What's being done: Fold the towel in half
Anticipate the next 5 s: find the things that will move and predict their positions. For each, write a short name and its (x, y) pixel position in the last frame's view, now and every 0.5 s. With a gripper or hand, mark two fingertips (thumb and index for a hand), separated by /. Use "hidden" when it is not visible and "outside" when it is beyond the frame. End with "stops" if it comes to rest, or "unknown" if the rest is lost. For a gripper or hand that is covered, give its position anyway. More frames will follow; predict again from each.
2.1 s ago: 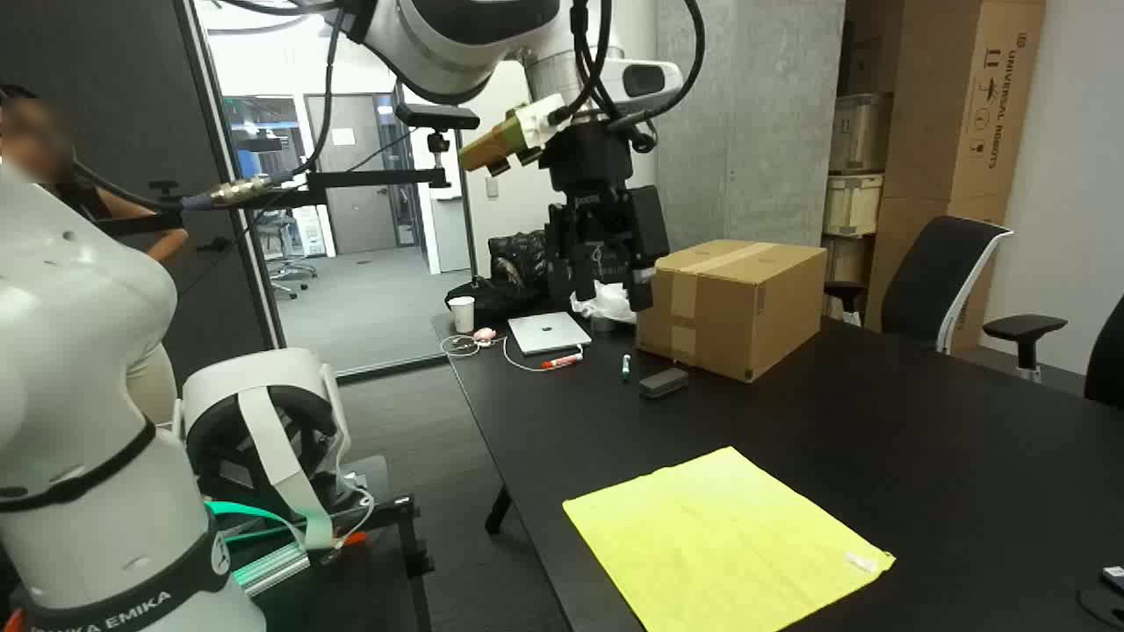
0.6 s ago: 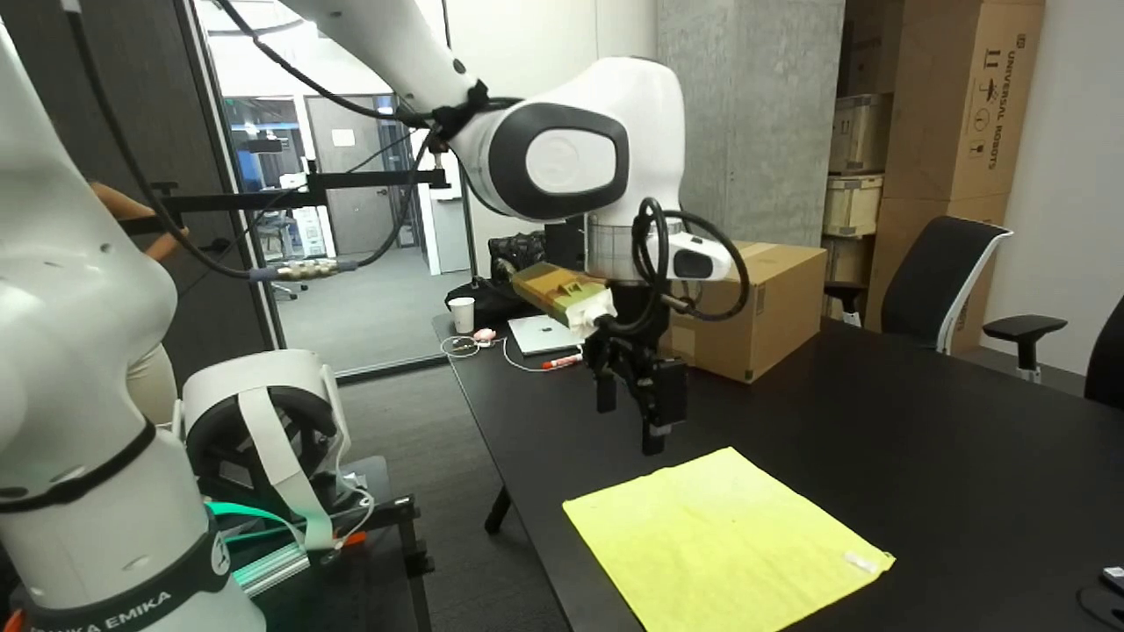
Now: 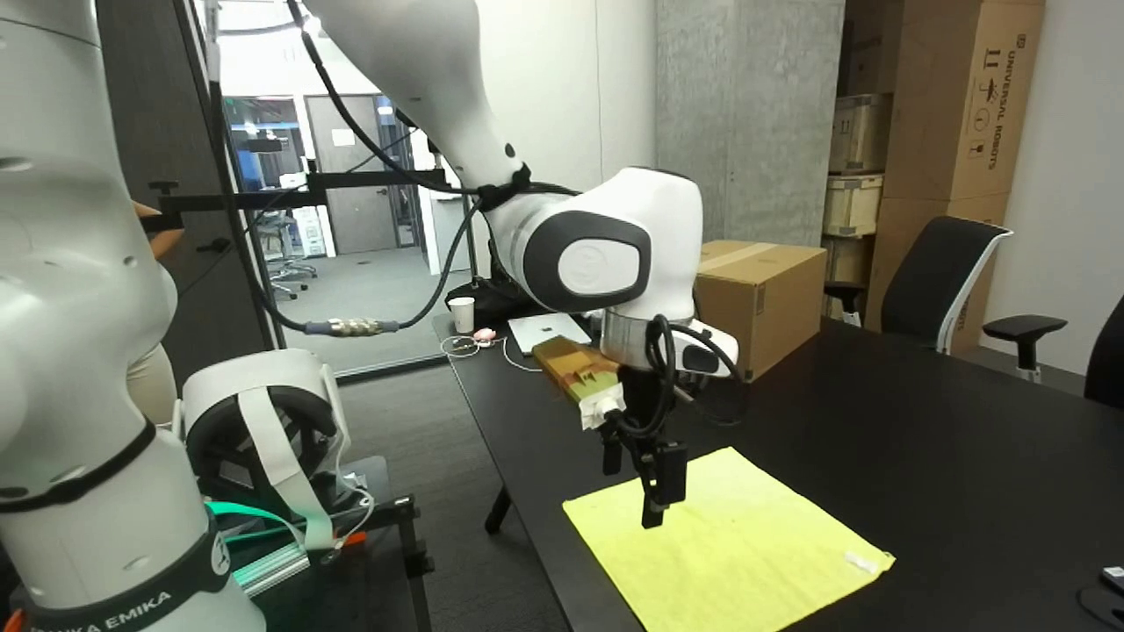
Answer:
gripper: (653, 524)/(614, 477) (662, 581)/(627, 528) (663, 623)/(635, 562) outside/(643, 577) outside/(644, 595) outside/(664, 615) outside/(685, 608) outside/(701, 613) outside/(694, 623) outside outside

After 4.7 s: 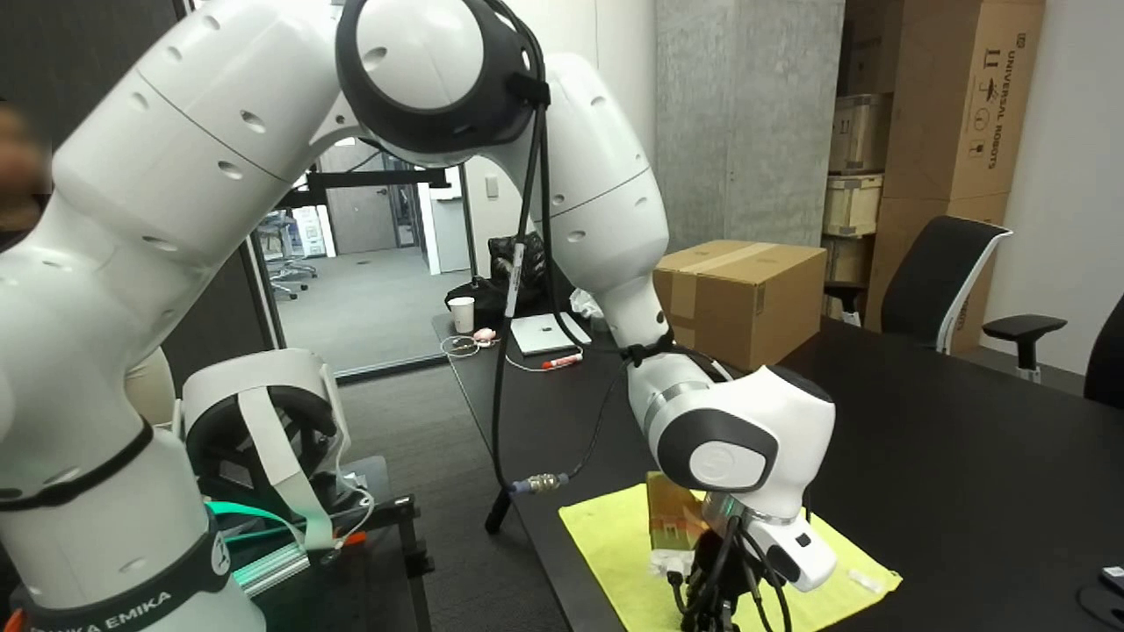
yellow towel: (722, 557) (722, 556) (725, 551) (737, 543) (751, 535) (749, 541) (748, 544) (758, 543) stops
operator's hand: outside outside outside outside (166, 346)/(180, 362) (150, 363)/(159, 379) (139, 368)/(147, 382) (145, 366)/(157, 379) outside outside outside
gripper: outside outside (689, 617)/(687, 611) (736, 556)/(734, 553) (775, 488)/(772, 485) (772, 511)/(770, 508) (787, 552)/(785, 550) (827, 535)/(826, 532) (836, 527)/(833, 512) (853, 514)/(830, 480) (848, 467)/(796, 434)

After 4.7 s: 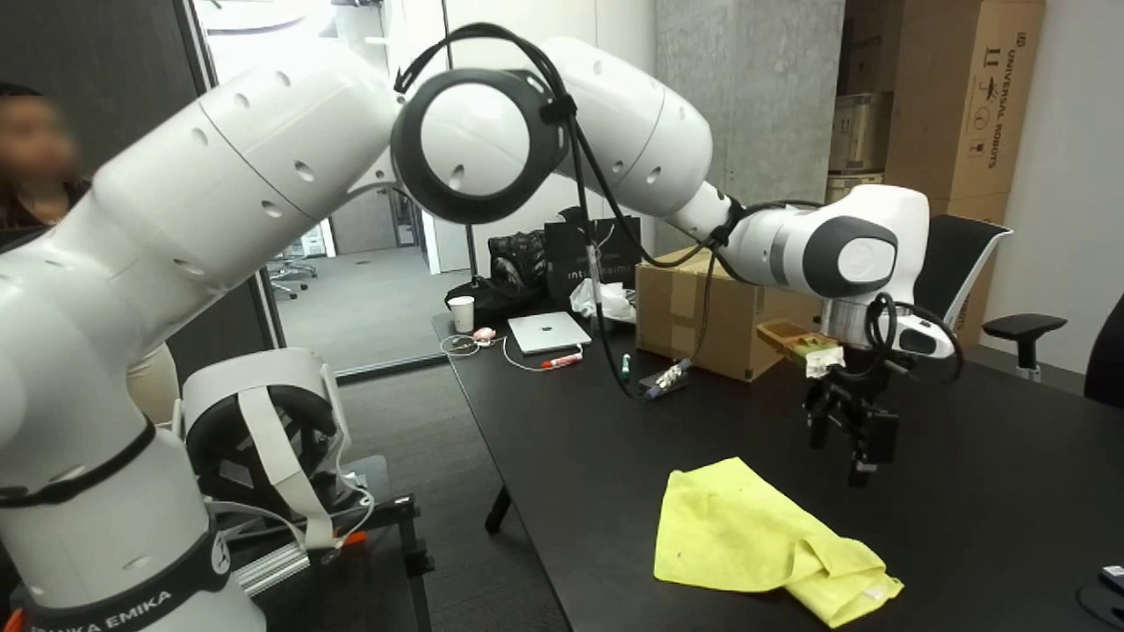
gripper: (859, 488)/(819, 452) (828, 463)/(769, 432) (765, 487)/(697, 461) (707, 523)/(635, 509) (673, 488)/(610, 488) (663, 478)/(604, 478) (685, 520)/(624, 518) (699, 542)/(639, 543) (701, 565)/(643, 572) (709, 572)/(652, 582) (708, 566)/(654, 577)

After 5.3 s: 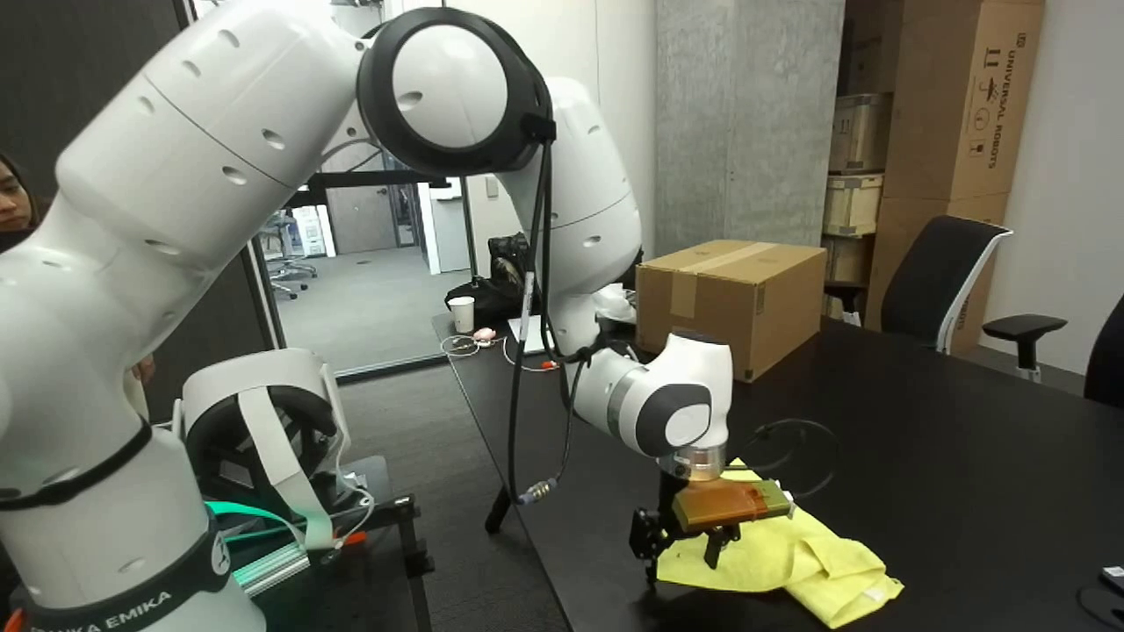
operator's hand: (146, 360)/(146, 379) (142, 360)/(142, 379) (145, 359)/(144, 381) (150, 356)/(149, 377) (166, 349)/(175, 364) (183, 341)/(200, 352) (182, 342)/(196, 354) (173, 348)/(177, 364) (164, 353)/(158, 373) (171, 357)/(165, 377) (173, 362)/(168, 381)
gripper: (709, 567)/(654, 578) (699, 571)/(657, 580) (683, 578)/(672, 580) (693, 572)/(688, 573) (716, 524)/(712, 525) (724, 482)/(720, 483) (738, 475)/(734, 475) (765, 471)/(743, 471) (805, 436)/(753, 439) (837, 446)/(771, 445) (834, 413)/(759, 410)

